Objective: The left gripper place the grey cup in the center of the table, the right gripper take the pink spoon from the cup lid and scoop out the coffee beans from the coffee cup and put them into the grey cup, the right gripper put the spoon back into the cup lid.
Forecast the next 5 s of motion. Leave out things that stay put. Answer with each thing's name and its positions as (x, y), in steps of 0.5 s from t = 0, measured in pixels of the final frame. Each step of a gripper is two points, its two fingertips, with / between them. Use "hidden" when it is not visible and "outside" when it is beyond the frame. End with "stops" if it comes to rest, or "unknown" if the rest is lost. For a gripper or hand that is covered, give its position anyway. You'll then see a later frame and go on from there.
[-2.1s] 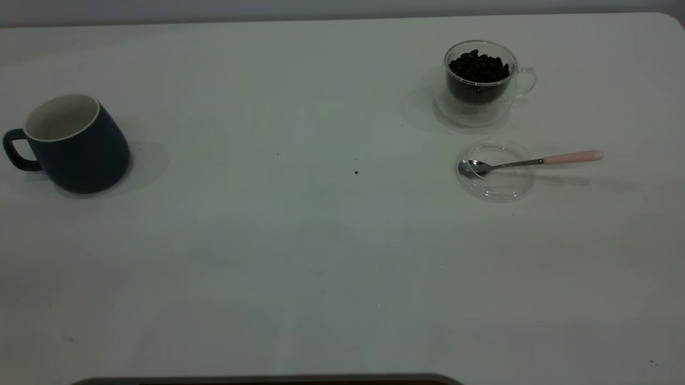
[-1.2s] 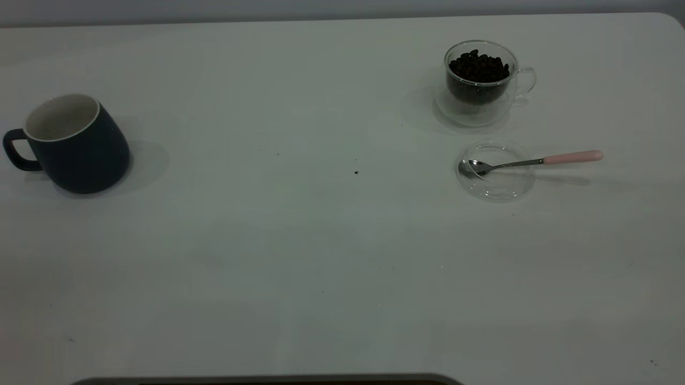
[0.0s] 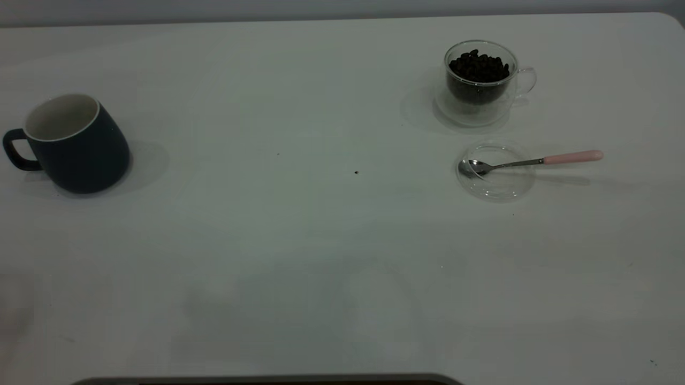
dark grey mug: (73, 143) (73, 143) (73, 143) (73, 143) (73, 143) (83, 142) (112, 138) (196, 125) (271, 122) (291, 124) (291, 124)
robot's left gripper: outside outside outside outside outside (15, 122)/(13, 152) (63, 127)/(56, 157) (161, 117)/(157, 145) (242, 126)/(241, 152) (241, 134)/(239, 159) (223, 70)/(223, 96)

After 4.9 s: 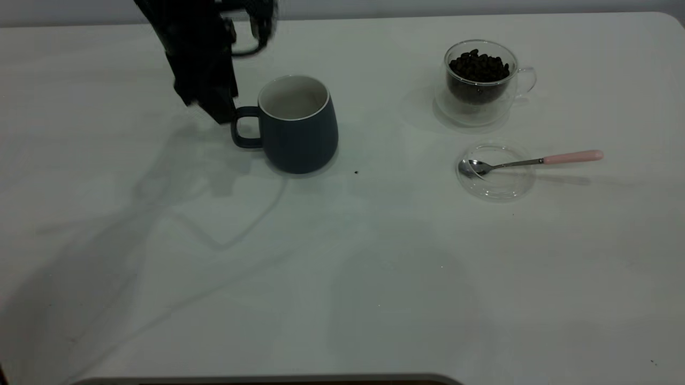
robot's left gripper: (230, 95)/(229, 121) outside outside outside outside outside outside stops

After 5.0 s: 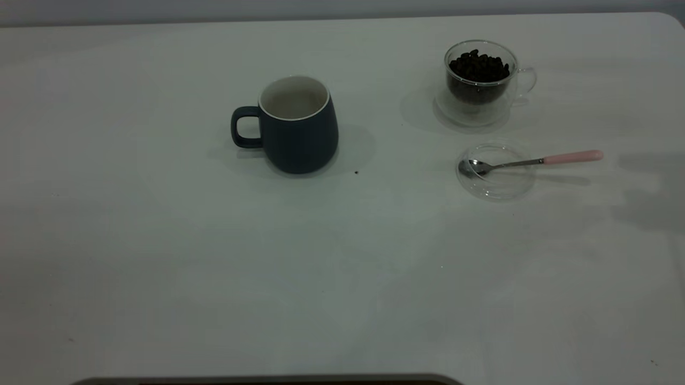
pink-handled spoon: (530, 163) (530, 163) (530, 163) (530, 163) (530, 163) (530, 163) (528, 161) (554, 129) (558, 58) (548, 39) (530, 62)
robot's right gripper: outside (631, 118)/(657, 138) (621, 134)/(641, 159) (597, 138)/(609, 165) (550, 153)/(562, 179) (548, 157)/(557, 177) (551, 165)/(553, 169) (582, 129)/(584, 132) (609, 6)/(611, 9) (563, 42)/(565, 46) (553, 61)/(555, 66)

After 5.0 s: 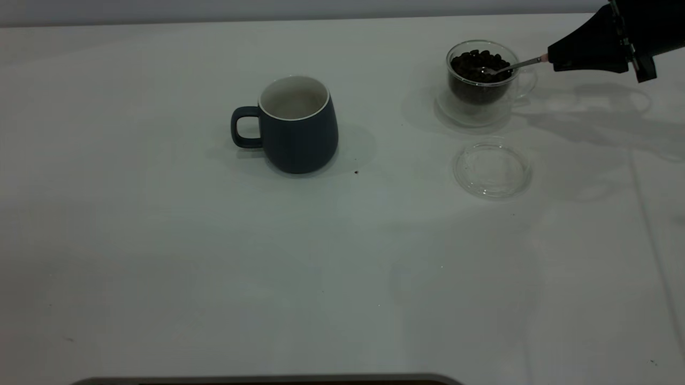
pink-handled spoon: (530, 62) (531, 62) (549, 52) (557, 47) (551, 40) (519, 27) (469, 17) (401, 21) (356, 37) (349, 35) (366, 19)
robot's right gripper: (553, 61)/(555, 66) (552, 60)/(554, 65) (570, 53)/(572, 58) (585, 45)/(586, 51) (577, 44)/(578, 50) (547, 23)/(548, 29) (499, 14)/(501, 21) (425, 14)/(427, 21) (374, 26)/(377, 33) (368, 35)/(371, 40) (371, 43)/(375, 46)

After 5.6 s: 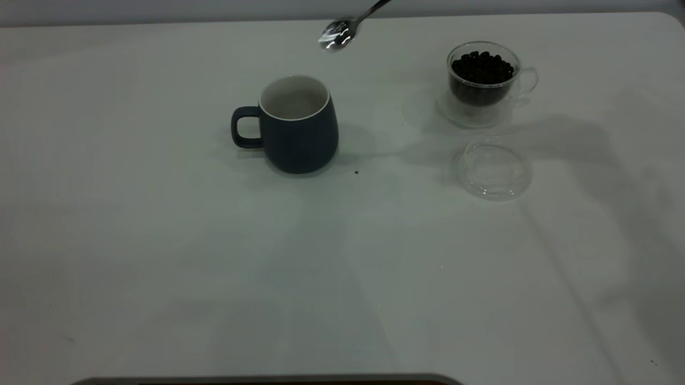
pink-handled spoon: (386, 1) (542, 49) (554, 97) (530, 144) (529, 140) (551, 134) (557, 147) (546, 153) (537, 160) stops
robot's right gripper: outside (595, 36)/(597, 40) (583, 124)/(586, 127) (554, 146)/(556, 150) (540, 150)/(542, 154) (588, 140)/(590, 143) (578, 150)/(580, 154) (561, 159)/(564, 164) (560, 161)/(570, 176) (558, 137)/(571, 158) (594, 79)/(616, 97)

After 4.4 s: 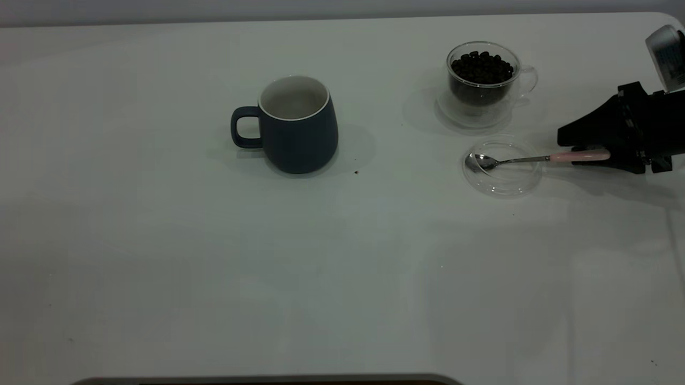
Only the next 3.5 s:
robot's right gripper: (558, 144)/(570, 162) (573, 112)/(592, 130) (667, 18)/outside outside outside outside outside outside

